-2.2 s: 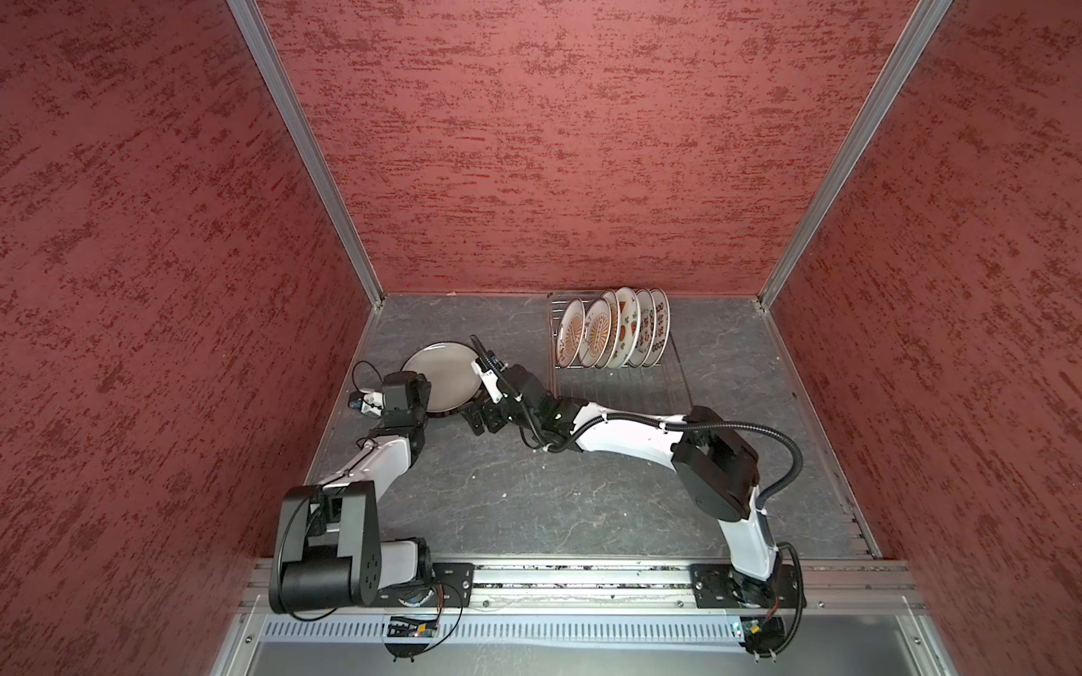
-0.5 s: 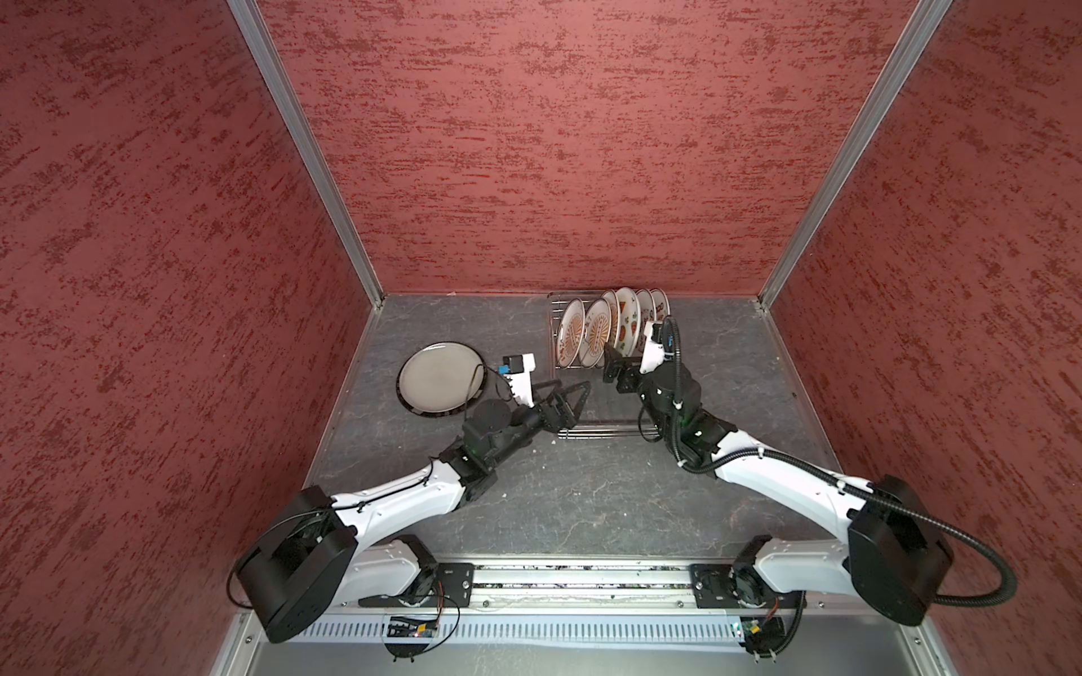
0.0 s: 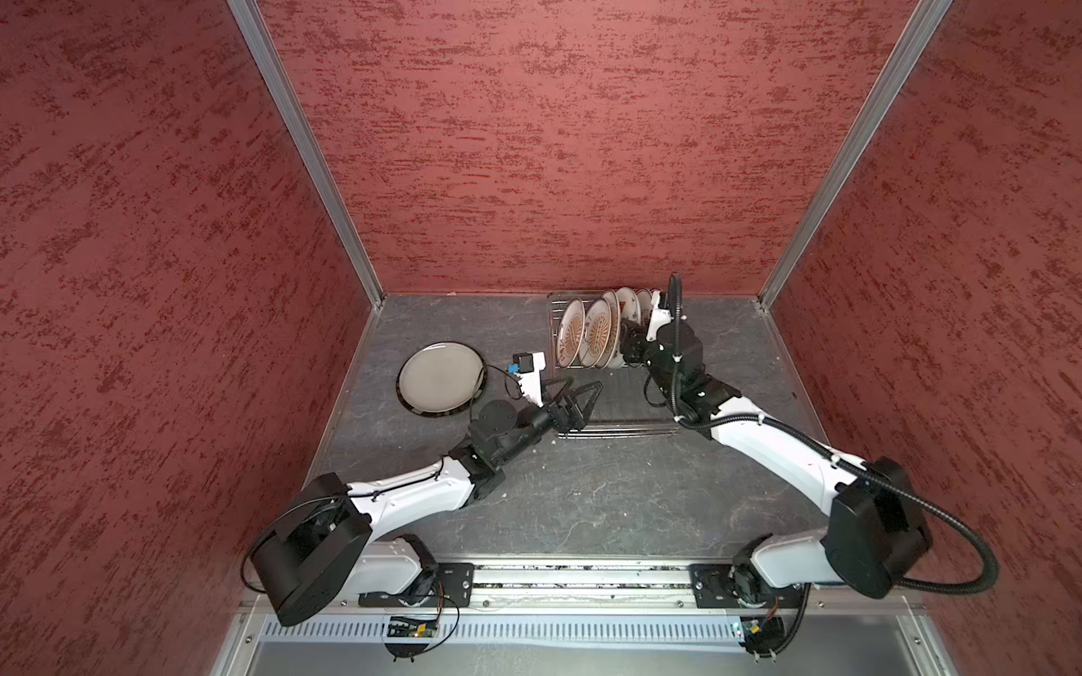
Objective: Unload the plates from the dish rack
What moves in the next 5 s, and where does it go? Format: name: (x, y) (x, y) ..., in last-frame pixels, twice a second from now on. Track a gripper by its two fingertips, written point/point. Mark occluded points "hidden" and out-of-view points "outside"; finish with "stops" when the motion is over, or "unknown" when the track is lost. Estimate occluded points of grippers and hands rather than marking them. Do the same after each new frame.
white plate with watermelon pattern: (624, 328) (624, 328) (624, 328) (624, 328) (624, 328) (624, 328) (624, 328) hidden (629, 311) (634, 309) (645, 315)
robot's left gripper: (574, 377)/(600, 385) (576, 373)/(603, 379) (579, 376)/(606, 381) (568, 370)/(592, 372) (565, 371)/(589, 373) (561, 373)/(586, 373) (555, 376)/(580, 376) stops
robot's right gripper: (623, 320)/(647, 322) (626, 318)/(641, 320) (636, 321)/(643, 321) (636, 320)/(642, 321) (635, 317)/(639, 317) (634, 321)/(642, 321) (633, 319)/(639, 319) (627, 315)/(631, 315) (632, 310)/(637, 310) (645, 301)/(650, 301) (674, 308)/(680, 308)

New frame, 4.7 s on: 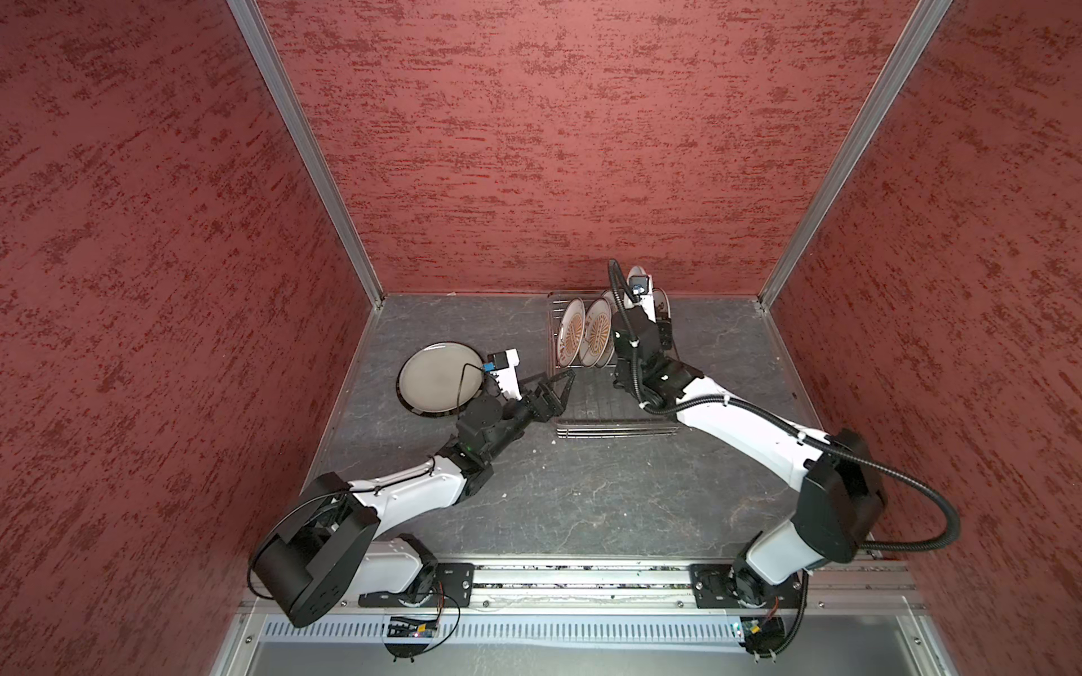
white plate with watermelon pattern: (637, 308) (650, 320) (653, 337) (625, 370) (615, 382) (613, 388) (611, 389) (609, 386) (603, 382) (594, 378) (584, 375)
robot's left gripper: (547, 374)/(572, 373) (550, 376)/(573, 376) (556, 379)/(577, 384) (541, 385)/(560, 387) (559, 395)/(577, 400) (566, 398)/(573, 399) (571, 394)/(574, 394) (573, 396)/(577, 396) (569, 390)/(571, 389) (559, 388)/(561, 386) (554, 386)/(556, 384)
robot's right gripper: (650, 303)/(655, 303) (686, 311)/(691, 312) (689, 325)/(694, 325) (658, 360)/(661, 361) (648, 370)/(650, 370) (650, 375)/(651, 375) (650, 374)/(652, 374) (644, 373)/(646, 372) (636, 367)/(639, 368) (612, 368)/(622, 368) (604, 372)/(620, 370)

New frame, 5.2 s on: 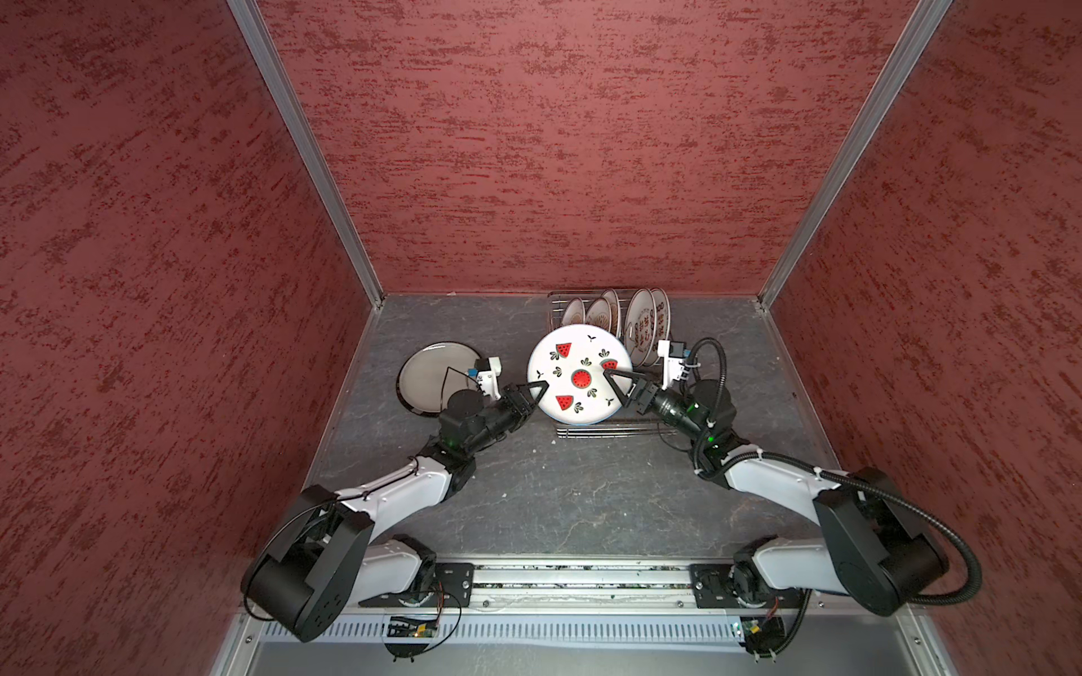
white plate with watermelon pattern: (580, 373) (533, 358) (487, 357) (455, 365) (439, 372) (435, 379) stops
robot's left gripper: (546, 386)/(547, 384) (504, 377)/(504, 375) (461, 381)/(461, 379) (432, 393)/(432, 390) (420, 399)/(420, 396) (413, 404)/(414, 401) (415, 411)/(416, 407) (416, 410)/(416, 406) (418, 401)/(419, 394) (419, 411)/(422, 399) (416, 410)/(420, 395)
robot's right gripper: (605, 371)/(621, 369) (589, 374)/(605, 364) (534, 376)/(559, 361) (493, 384)/(522, 368) (477, 374)/(506, 361) (466, 367)/(495, 356) (466, 368)/(496, 358) stops

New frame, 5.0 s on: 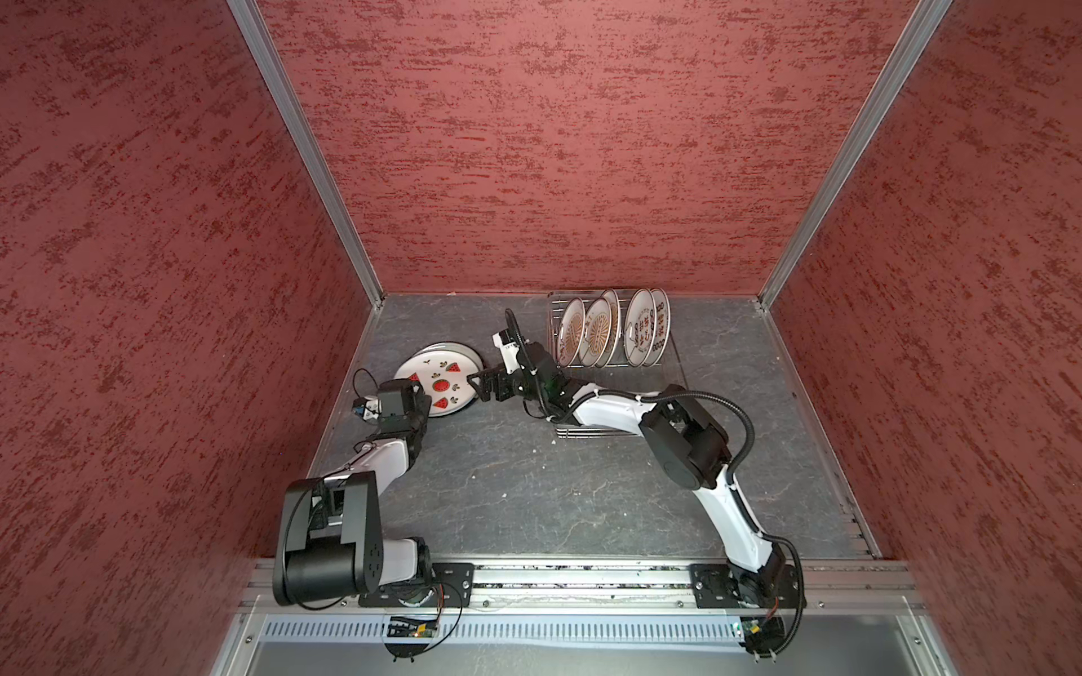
robot's left gripper: (416, 410)/(420, 395) (413, 410)/(418, 390) (408, 409)/(416, 382) (405, 401)/(420, 366) (462, 373)/(488, 363) (538, 380)/(562, 397) (561, 387)/(586, 396) (566, 390)/(592, 398) stops
robot's right gripper: (470, 376)/(499, 365) (470, 377)/(499, 366) (471, 379)/(501, 367) (472, 381)/(502, 362) (541, 374)/(580, 356) (621, 337)/(665, 333) (648, 312)/(675, 315) (644, 307)/(661, 309) (652, 307)/(662, 307) stops

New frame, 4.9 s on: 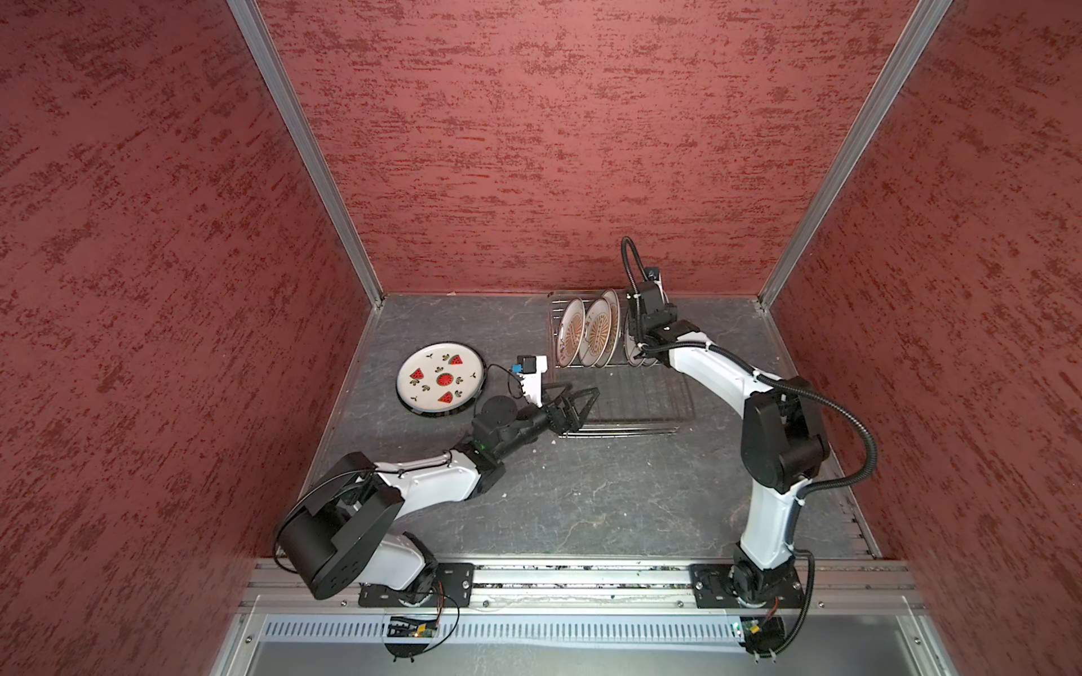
white plate with red Chinese characters: (639, 328) (641, 326) (645, 314) (652, 316) (658, 336) (646, 358) (620, 374) (612, 380) stops
robot's left gripper: (573, 384)/(597, 391) (564, 383)/(591, 390) (560, 384)/(587, 391) (556, 387)/(583, 394) (551, 387)/(576, 396) (546, 388)/(568, 400) (559, 395)/(580, 406) (569, 395)/(576, 397) (575, 392)/(577, 393) stops
robot's right gripper: (654, 309)/(658, 309) (653, 307)/(656, 306) (658, 292)/(661, 292) (671, 297)/(674, 297) (693, 327)/(696, 327) (670, 365)/(672, 365) (653, 371)/(654, 371) (651, 375)/(652, 375) stops

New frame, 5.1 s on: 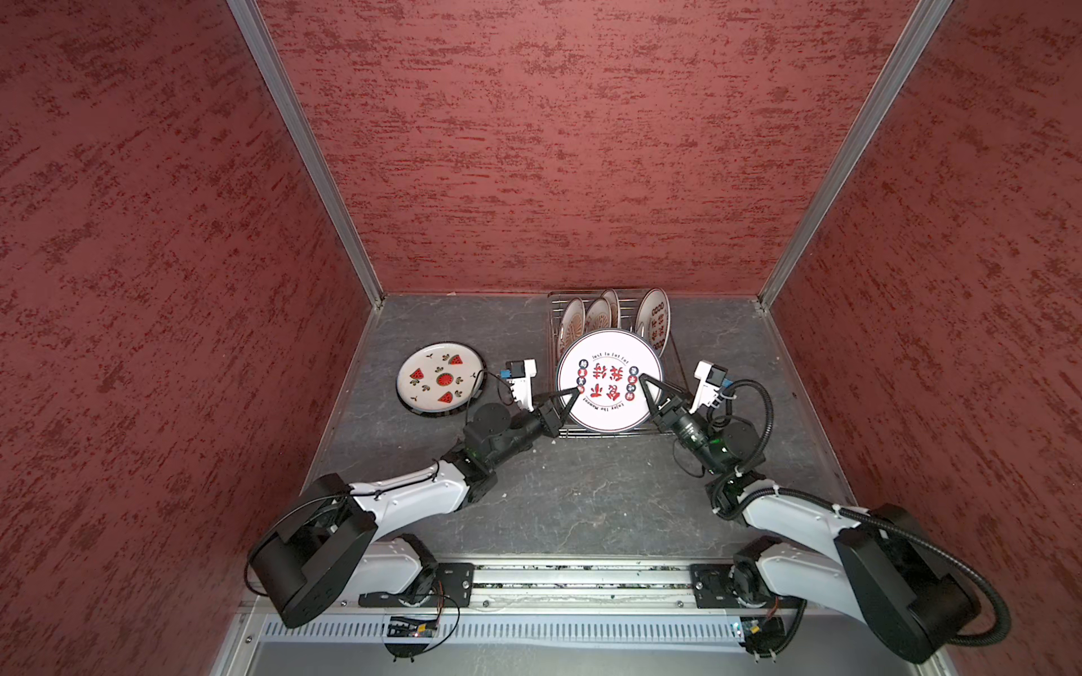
white plate with red Chinese characters: (610, 380) (602, 384) (576, 376) (550, 373) (526, 375) (504, 388) (494, 407) (495, 415) (500, 421) stops
robot's left gripper: (577, 391)/(578, 391) (570, 396)/(571, 396) (543, 392)/(544, 392) (526, 395)/(527, 394) (504, 400)/(505, 399) (485, 416)/(485, 415) (481, 435)/(481, 433) (481, 444)/(482, 441) (485, 447)/(485, 445) stops
robot's right gripper: (640, 376)/(643, 375) (627, 383)/(641, 376) (629, 383)/(644, 374) (631, 383)/(648, 371) (585, 375)/(607, 362) (533, 393)/(562, 375) (520, 392)/(554, 372) (508, 403)/(540, 379) (507, 413)/(539, 386) stops

